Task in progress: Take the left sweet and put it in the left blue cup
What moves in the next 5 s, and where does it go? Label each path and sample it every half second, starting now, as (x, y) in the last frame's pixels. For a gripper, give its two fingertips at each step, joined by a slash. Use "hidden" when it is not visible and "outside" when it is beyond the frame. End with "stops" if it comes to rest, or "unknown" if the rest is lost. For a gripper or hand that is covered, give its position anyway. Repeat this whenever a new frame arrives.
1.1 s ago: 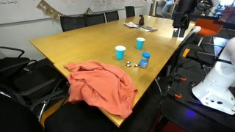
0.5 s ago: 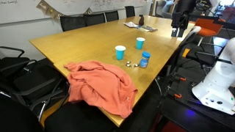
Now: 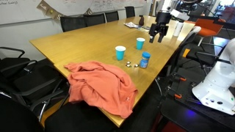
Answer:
small wrapped sweet: (129, 66) (129, 66) (129, 66) (129, 66) (129, 66) (129, 66) (129, 66) (129, 66) (129, 66) (127, 63) (123, 52)
gripper: (158, 42)/(151, 42) (144, 45)/(136, 48) (143, 46)/(135, 49) (140, 47)/(132, 49) (137, 53)/(130, 56) (135, 56)/(130, 61) (133, 59)/(129, 63) (131, 61)/(127, 66) (129, 64)/(127, 66) (128, 64)/(127, 65) (121, 51)/(120, 52)

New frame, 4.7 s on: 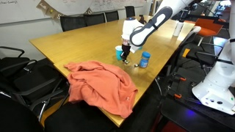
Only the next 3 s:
small wrapped sweet: (125, 61) (122, 44) (124, 42) (123, 44) (122, 45) hidden hidden
gripper: (125, 60)/(123, 61) (121, 43)/(120, 44) (124, 40)/(122, 41) (124, 43)/(122, 44) (123, 45)/(119, 45) (125, 42)/(117, 43) (134, 41)/(125, 42)

